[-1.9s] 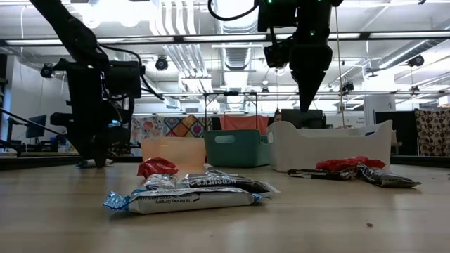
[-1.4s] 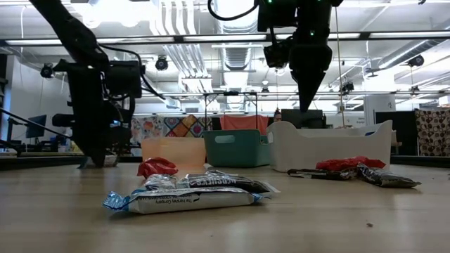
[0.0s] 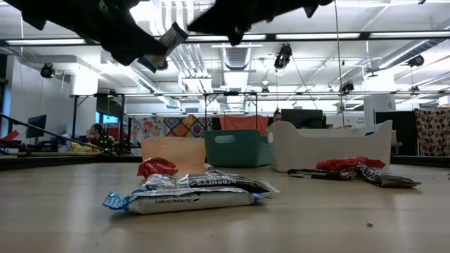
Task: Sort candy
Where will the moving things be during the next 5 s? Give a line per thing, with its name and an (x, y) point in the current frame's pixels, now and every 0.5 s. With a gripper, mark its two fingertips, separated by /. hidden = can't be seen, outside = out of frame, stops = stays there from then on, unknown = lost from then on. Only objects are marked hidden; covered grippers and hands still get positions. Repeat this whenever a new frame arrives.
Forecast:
white and blue candy bar: (163, 48) (176, 50) (189, 55) (213, 77) (237, 98) (253, 124) hidden hidden hidden hidden hidden
robot's left gripper: (166, 54)/(166, 53) (179, 55)/(179, 54) (188, 50)/(187, 49) (190, 55)/(189, 52) (180, 78)/(178, 73) (168, 93)/(167, 91) (164, 99)/(163, 96) (161, 101)/(162, 98) (157, 108)/(160, 102) (159, 134)/(165, 129) (154, 141)/(164, 138)
robot's right gripper: (189, 28)/(189, 28) (188, 20)/(189, 27) (188, 26)/(189, 32) (196, 39)/(196, 40) (230, 79)/(230, 79) (251, 117)/(252, 116) (249, 119)/(252, 118) (250, 112)/(254, 112) (249, 80)/(252, 82) (252, 62)/(254, 66) (264, 55)/(266, 60)

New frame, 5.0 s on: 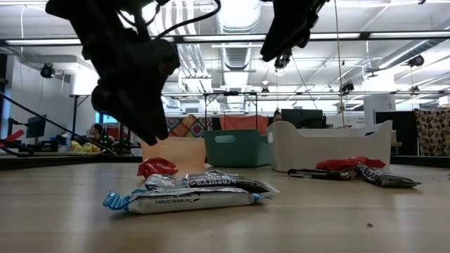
red candy packet: (157, 168) (157, 168) (158, 168) (166, 122) (168, 53) (162, 33) (165, 23) (176, 16) (185, 17) (189, 26) (202, 71)
robot's left gripper: (154, 141)/(164, 138) (154, 165)/(166, 166) (157, 168)/(162, 168) (165, 134)/(166, 133) (175, 51)/(174, 49) (163, 30)/(161, 27) (168, 24)/(166, 22) (181, 16)/(180, 13) (193, 15)/(192, 12) (195, 18)/(194, 15) (196, 26)/(196, 21)
robot's right gripper: (264, 55)/(266, 60) (276, 54)/(277, 60) (276, 54)/(277, 60) (275, 54)/(274, 60) (242, 46)/(240, 53) (214, 16)/(213, 23) (196, 3)/(196, 10) outside/(191, 5) outside/(191, 3) (192, 5)/(192, 5) (210, 18)/(210, 18)

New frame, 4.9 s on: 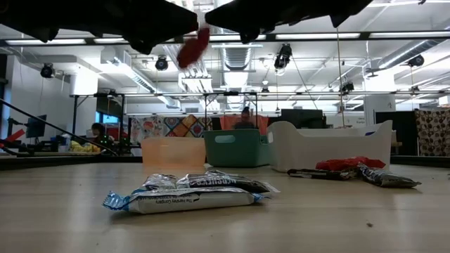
red candy packet: (193, 48) (238, 164) (238, 164) (238, 164) (237, 164) (237, 164) (236, 164) (232, 159) (256, 164) stops
robot's left gripper: (196, 25)/(196, 20) (191, 58)/(191, 57) (183, 67)/(182, 66) (159, 51)/(159, 50) (154, 50)/(153, 49) (155, 54)/(154, 54) stops
robot's right gripper: (207, 18)/(207, 18) (230, 60)/(230, 60) (251, 105)/(251, 105) (242, 112)/(242, 113) (242, 144)/(245, 143) (242, 157)/(245, 155) (241, 156)/(243, 155) (239, 147)/(239, 147) (243, 91)/(243, 91) (252, 126)/(248, 125) (256, 155)/(246, 147)

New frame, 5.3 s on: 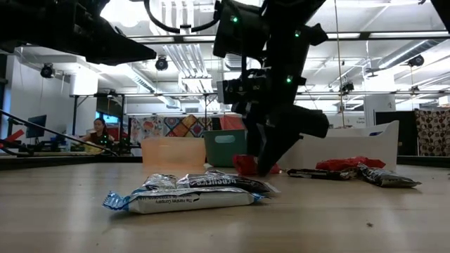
red candy packet: (256, 164) (247, 157) (269, 86) (347, 106) hidden hidden hidden hidden hidden hidden hidden
robot's left gripper: (155, 55)/(154, 55) (155, 55)/(154, 55) (155, 50)/(155, 48) (156, 46)/(155, 45) (158, 38)/(158, 37) (158, 38)/(158, 37) (166, 40)/(166, 39) (115, 88)/(115, 86) (6, 66)/(2, 60) outside outside
robot's right gripper: (261, 173)/(251, 165) (244, 159)/(243, 158) (269, 87)/(268, 88) (342, 108)/(342, 108) (359, 128)/(359, 128) (347, 127)/(348, 127) (270, 80)/(269, 82) (262, 82)/(261, 84) (262, 83)/(262, 85) (288, 91)/(288, 94) (287, 85)/(286, 88)

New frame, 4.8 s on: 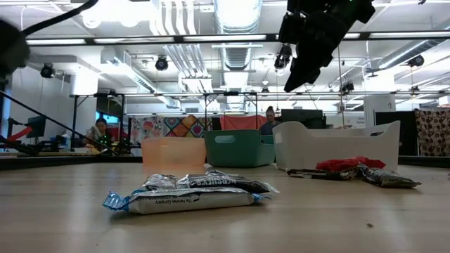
silvery white candy bar: hidden hidden hidden hidden (52, 76) (172, 52) (184, 58) (196, 63) (209, 76) (224, 95) (239, 110)
robot's left gripper: outside outside outside outside (71, 77)/(70, 76) (178, 59)/(178, 60) (193, 73)/(193, 73) (199, 70)/(200, 70) (203, 63)/(204, 64) (197, 72)/(202, 75) (188, 83)/(190, 86)
robot's right gripper: (287, 87)/(286, 90) (286, 84)/(285, 87) (285, 83)/(284, 87) (285, 83)/(284, 87) (264, 63)/(263, 67) (236, 30)/(235, 34) (211, 51)/(212, 55) (209, 46)/(212, 57) (211, 52)/(211, 52) (226, 80)/(227, 80) (247, 101)/(247, 101)

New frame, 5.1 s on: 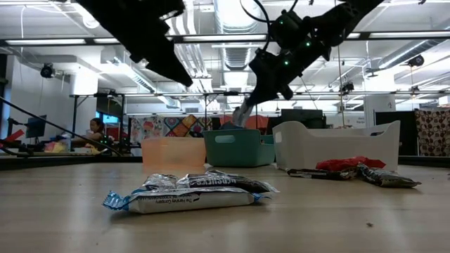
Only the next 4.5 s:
dark brown chocolate bar: (215, 178) (215, 178) (215, 178) (215, 178) (215, 178) (215, 177) (213, 175) (212, 158) (199, 85) (175, 72)
silver foil candy bar: (160, 183) (160, 183) (160, 183) (160, 183) (160, 183) (161, 183) (162, 183) (159, 183) (150, 183) (150, 183)
robot's left gripper: (188, 82)/(190, 83) (177, 85)/(176, 83) (183, 84)/(182, 82) (177, 87)/(179, 78) (183, 120)/(195, 102) (212, 155)/(236, 147) (214, 181)/(237, 185) (221, 181)/(226, 182) (215, 92)/(216, 92) (185, 75)/(185, 75)
robot's right gripper: (248, 103)/(248, 103) (251, 108)/(251, 108) (249, 108)/(254, 110) (265, 77)/(268, 81) (286, 32)/(286, 42) (300, 31)/(300, 42) (302, 33)/(301, 43) (302, 33)/(302, 43) (301, 38)/(298, 46) (283, 38)/(280, 45)

